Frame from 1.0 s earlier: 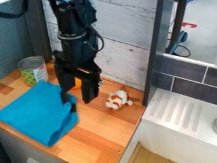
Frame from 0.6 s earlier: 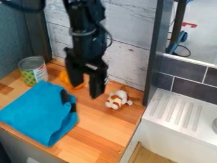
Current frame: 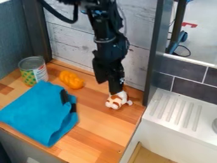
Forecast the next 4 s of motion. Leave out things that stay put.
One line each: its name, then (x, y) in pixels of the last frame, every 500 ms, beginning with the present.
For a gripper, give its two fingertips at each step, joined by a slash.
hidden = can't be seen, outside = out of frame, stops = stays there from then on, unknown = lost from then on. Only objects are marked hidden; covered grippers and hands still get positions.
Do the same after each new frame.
brown and white plush dog: (119, 99) (119, 99) (117, 101) (114, 99) (106, 91) (87, 123) (83, 146) (80, 147) (73, 142)
black robot gripper: (101, 82)/(115, 94) (106, 87)/(120, 99) (106, 98)/(122, 109) (104, 99)/(118, 107) (95, 92)/(110, 100) (76, 125)/(92, 133) (72, 147)/(86, 156) (70, 142)/(88, 150) (65, 130)/(89, 137)

